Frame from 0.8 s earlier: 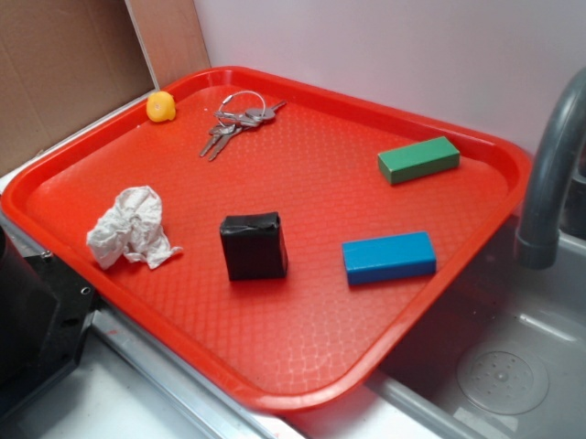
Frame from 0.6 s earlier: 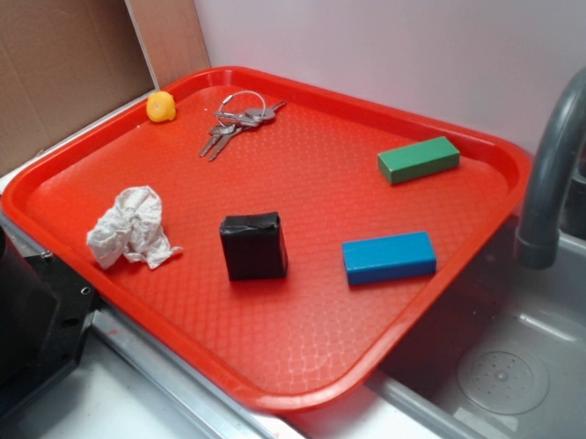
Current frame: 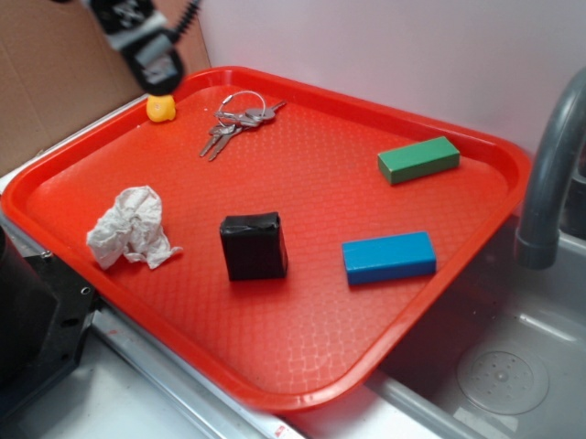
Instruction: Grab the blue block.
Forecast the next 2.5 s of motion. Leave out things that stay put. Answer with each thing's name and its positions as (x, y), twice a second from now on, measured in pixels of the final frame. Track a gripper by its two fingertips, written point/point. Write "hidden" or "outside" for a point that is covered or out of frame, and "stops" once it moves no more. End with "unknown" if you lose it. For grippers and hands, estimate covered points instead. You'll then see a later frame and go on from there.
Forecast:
blue block: (389, 258) (389, 258) (389, 258) (389, 258) (389, 258) (374, 246)
black robot gripper: (164, 90)/(146, 23) (206, 123)/(187, 52) (277, 174)/(258, 102) (351, 239)/(335, 166) (390, 281)/(375, 210) (370, 287)/(365, 233)

